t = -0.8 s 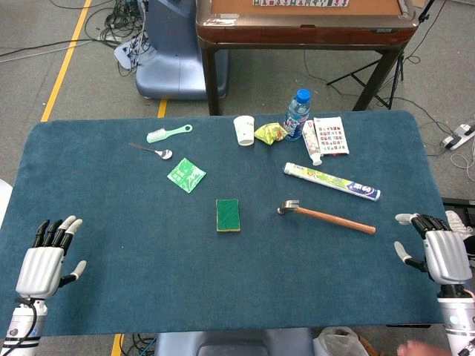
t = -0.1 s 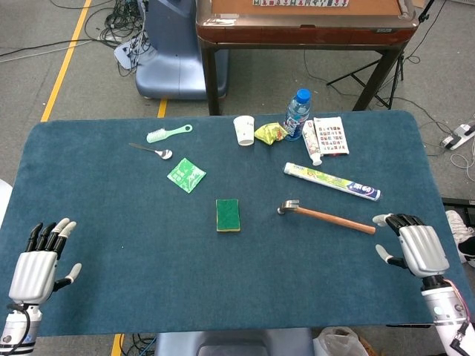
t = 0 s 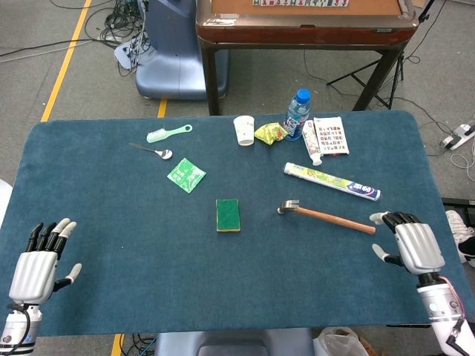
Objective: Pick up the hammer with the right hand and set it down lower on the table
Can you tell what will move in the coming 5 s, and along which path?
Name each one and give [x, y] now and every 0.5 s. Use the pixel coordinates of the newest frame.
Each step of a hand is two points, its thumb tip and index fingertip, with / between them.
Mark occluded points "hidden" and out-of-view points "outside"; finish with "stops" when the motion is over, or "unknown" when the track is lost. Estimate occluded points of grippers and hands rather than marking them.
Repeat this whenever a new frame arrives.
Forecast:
wooden-handled claw hammer: [324, 217] [324, 217] [324, 217] [324, 217] [324, 217] [324, 217] [324, 216] [324, 214] [324, 215] [326, 206] [321, 203]
right robot hand: [373, 245]/[370, 218] [341, 236]/[336, 208] [324, 230]/[320, 204] [313, 226]/[308, 203] [310, 224]/[305, 204] [310, 221]/[304, 205] [310, 217]/[303, 206] [310, 215]/[304, 205] [309, 215]/[304, 205] [306, 211]/[299, 203] [299, 208]/[292, 199]

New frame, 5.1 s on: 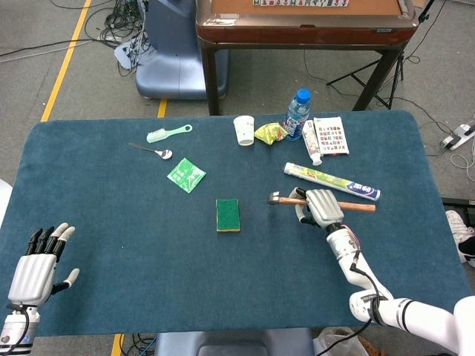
wooden-handled claw hammer: [320, 202] [315, 200] [304, 200] [289, 202] [280, 208] [281, 198] [277, 204] [277, 203] [301, 194] [309, 205] [312, 218]
left robot hand: [77, 269]/[73, 228] [75, 270]/[71, 229] [71, 272]/[66, 230] [66, 274]/[59, 231] [62, 275]/[55, 233] [65, 274]/[57, 231] [62, 275]/[55, 233] [62, 276]/[54, 234] [65, 275]/[59, 232] [69, 276]/[62, 233] [71, 274]/[65, 231]
right robot hand: [298, 207]/[291, 199] [292, 204]/[285, 197] [282, 204]/[274, 197] [268, 206]/[260, 199] [260, 213]/[252, 205] [261, 202]/[252, 194] [257, 209]/[249, 202] [257, 208]/[249, 201] [280, 197]/[272, 188] [288, 208]/[281, 200] [298, 215]/[292, 195]

